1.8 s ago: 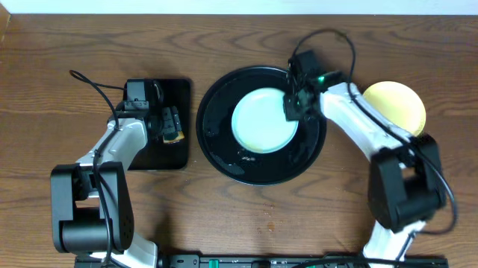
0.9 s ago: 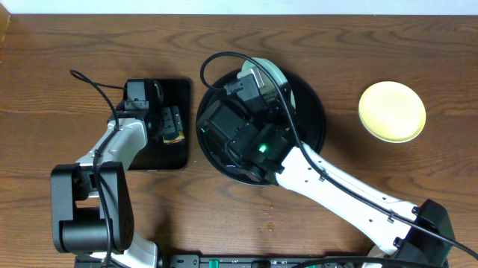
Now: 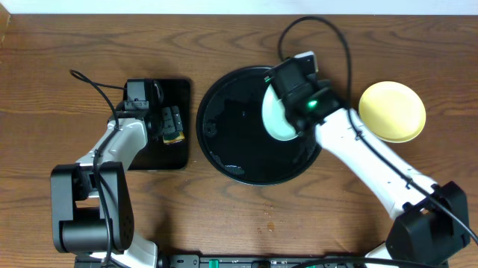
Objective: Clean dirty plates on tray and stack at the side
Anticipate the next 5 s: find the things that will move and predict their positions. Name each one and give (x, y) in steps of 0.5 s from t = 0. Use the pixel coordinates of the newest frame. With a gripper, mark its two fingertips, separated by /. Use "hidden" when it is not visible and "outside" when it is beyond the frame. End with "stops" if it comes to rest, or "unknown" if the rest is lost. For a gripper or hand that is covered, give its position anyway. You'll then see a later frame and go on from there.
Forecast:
pale green plate: (288, 109) (274, 122) (267, 129) stops
green and yellow sponge: (173, 127) (173, 127) (173, 127) (173, 127) (173, 127) (171, 124) (162, 110) (153, 100) (189, 102) (226, 102) (255, 102)
robot's left gripper: (146, 126)/(175, 120) (146, 126)/(175, 120) (146, 126)/(175, 120) (158, 124)/(180, 119) (159, 132)/(180, 127) (163, 131)/(176, 127) (158, 116)/(165, 114) (151, 108)/(159, 106) (175, 105)/(182, 104) (248, 123)/(249, 123) (256, 107)/(258, 107)
robot's right gripper: (315, 90)/(315, 90) (300, 112)/(300, 112) (294, 121)/(301, 120) (294, 122)/(301, 121) (293, 123)/(303, 121) (285, 124)/(299, 121) (292, 124)/(307, 121) (290, 124)/(310, 120) stops

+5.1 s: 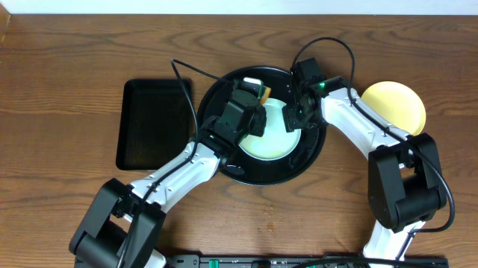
pale green plate: (267, 129) (267, 129) (267, 129) (267, 129) (267, 129) (267, 129) (267, 129) (270, 120) (273, 109) (265, 87) (266, 69)
green and yellow sponge: (258, 102) (250, 93) (256, 111) (256, 128) (257, 131) (260, 123) (261, 101) (209, 106) (144, 117) (145, 120) (150, 127)
robot's left gripper: (255, 104)/(257, 104) (245, 94)/(255, 96) (253, 108)/(255, 108) (253, 121)/(269, 125) (248, 124)/(269, 130) (260, 121)/(262, 122) (262, 99)/(263, 100) (196, 86)/(198, 86) (142, 118)/(143, 117) (142, 121)/(144, 119) (147, 128)/(148, 127)
robot's right gripper: (287, 124)/(308, 121) (285, 129)/(310, 126) (285, 129)/(310, 125) (285, 129)/(310, 125) (285, 129)/(310, 126) (285, 129)/(310, 125) (284, 129)/(310, 126) (297, 126)/(297, 126) (303, 98)/(303, 98) (292, 77)/(292, 77) (293, 67)/(293, 67)

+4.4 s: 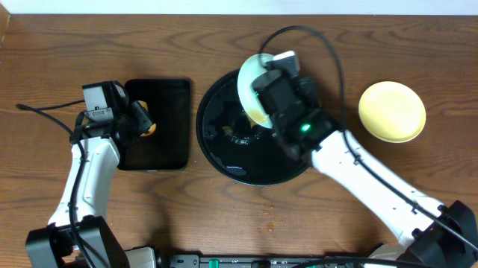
pale green plate: (264, 91) (266, 71) (266, 59) (268, 78) (293, 91) (376, 89) (391, 108) stops
green and yellow sponge: (144, 118) (149, 127) (154, 124) stops
robot's left gripper: (141, 119)/(143, 118) (147, 128)/(148, 127) (152, 125)/(155, 124) (153, 124)/(155, 123) (153, 124)/(156, 123) (152, 122)/(155, 121) (152, 120)/(155, 119) (151, 120)/(155, 119) (151, 120)/(155, 119) (150, 119)/(157, 118) (140, 112)/(164, 109)
robot's right gripper: (296, 80)/(296, 80) (292, 69)/(292, 69) (285, 56)/(285, 56) (282, 69)/(282, 69) (326, 72)/(326, 72) (434, 90)/(434, 90) (418, 111)/(433, 121) (400, 109)/(411, 114) (384, 105)/(386, 105) (380, 105)/(386, 106) (374, 92)/(400, 96)

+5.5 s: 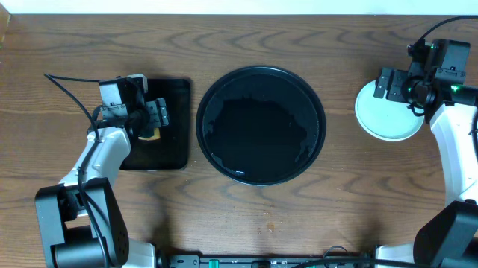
robot's left gripper: (138, 111)/(165, 107) (137, 111)/(165, 107) (137, 111)/(166, 107) (137, 111)/(166, 107) (137, 111)/(166, 107) (137, 111)/(166, 107) (137, 111)/(166, 107) (137, 111)/(166, 107) (129, 100)/(160, 97) (96, 92)/(138, 91) (118, 134)/(159, 137)
robot's right gripper: (377, 81)/(416, 87) (377, 81)/(416, 87) (421, 71)/outside (438, 163)/outside (380, 141)/(432, 142) (363, 147)/(406, 149) (360, 151)/(402, 153) stops

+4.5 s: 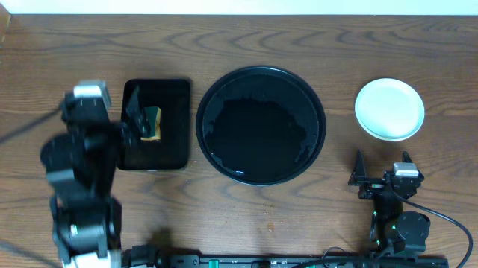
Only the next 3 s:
robot's left gripper: (96, 92)/(138, 91) (118, 134)/(159, 137) (118, 138)/(161, 143) (140, 145)/(176, 149) (141, 151)/(176, 153) stops

